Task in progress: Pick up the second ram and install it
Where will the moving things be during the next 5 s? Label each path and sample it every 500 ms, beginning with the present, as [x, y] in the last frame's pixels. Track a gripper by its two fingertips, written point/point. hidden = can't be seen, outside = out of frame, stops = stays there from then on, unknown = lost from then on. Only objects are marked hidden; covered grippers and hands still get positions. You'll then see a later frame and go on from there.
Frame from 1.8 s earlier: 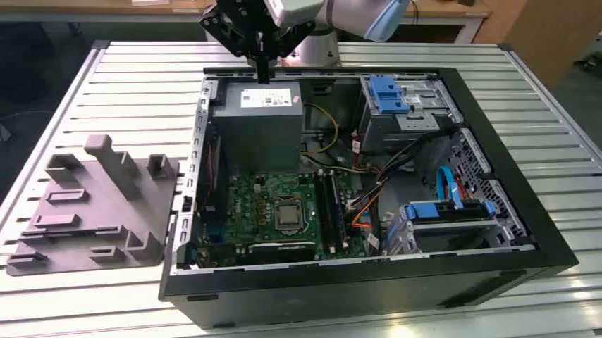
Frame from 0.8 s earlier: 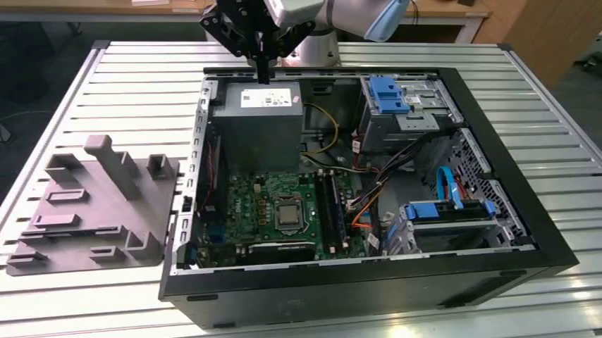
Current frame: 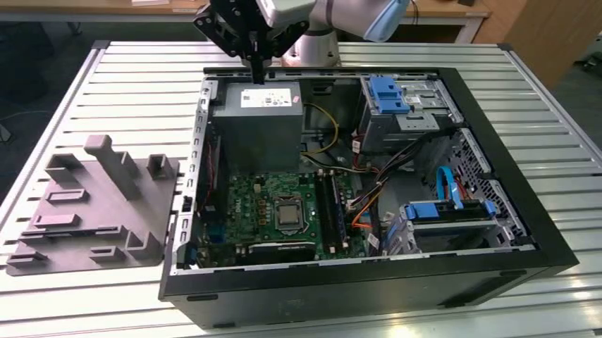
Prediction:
gripper: [261, 87]/[261, 87] [254, 87]/[254, 87] [247, 87]/[246, 87] [237, 88]/[237, 88] [226, 88]/[225, 88] [216, 88]/[216, 88] [205, 89]/[205, 89] [194, 89]/[194, 89] [183, 89]/[182, 89] [170, 90]/[170, 90] [157, 90]/[156, 90]

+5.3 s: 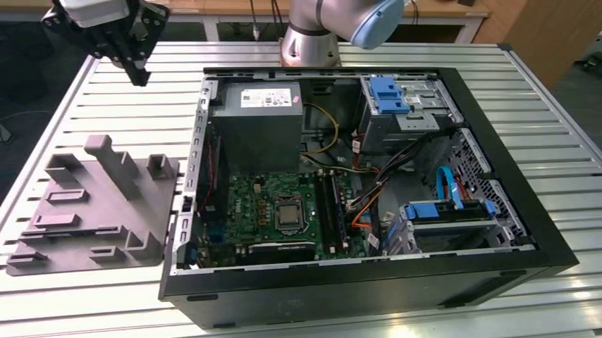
gripper: [148, 90]/[148, 90] [133, 91]/[133, 91] [118, 91]/[118, 91] [102, 92]/[102, 92] [86, 93]/[86, 93] [72, 93]/[72, 93] [62, 94]/[62, 94] [57, 96]/[57, 96] [53, 99]/[53, 99] [50, 102]/[50, 102] [45, 104]/[45, 104]

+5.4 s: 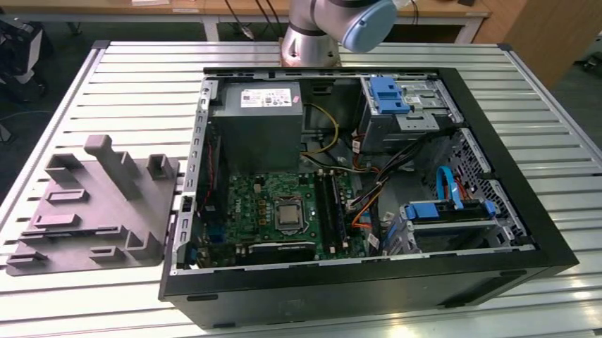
gripper: [41, 105]/[41, 105] [35, 106]/[35, 106] [31, 108]/[31, 108] [27, 109]/[27, 109] [25, 114]/[25, 114] [24, 121]/[24, 121] [23, 130]/[23, 130] [20, 139]/[20, 139] [18, 148]/[18, 148] [21, 153]/[21, 153] [23, 157]/[22, 157]

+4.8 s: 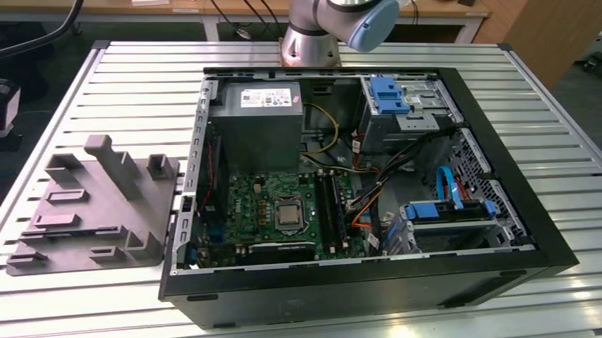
gripper: [22, 155]/[22, 155] [23, 160]/[23, 160] [22, 166]/[22, 166] stops

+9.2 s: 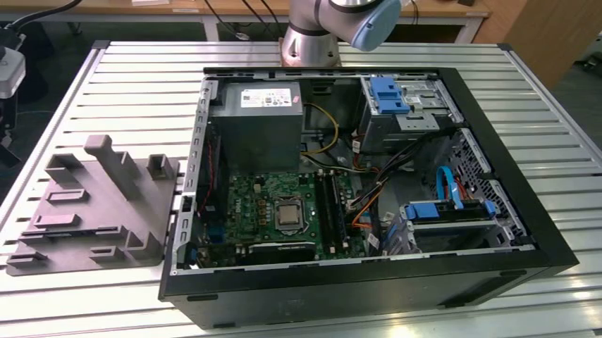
gripper: [19, 172]/[19, 172] [19, 172]/[18, 173] [19, 174]/[19, 174] [19, 175]/[19, 175] [20, 177]/[20, 177] [20, 177]/[20, 177] [17, 177]/[17, 177] [17, 178]/[17, 178] [19, 181]/[19, 181] [20, 186]/[20, 186] [20, 191]/[20, 192]

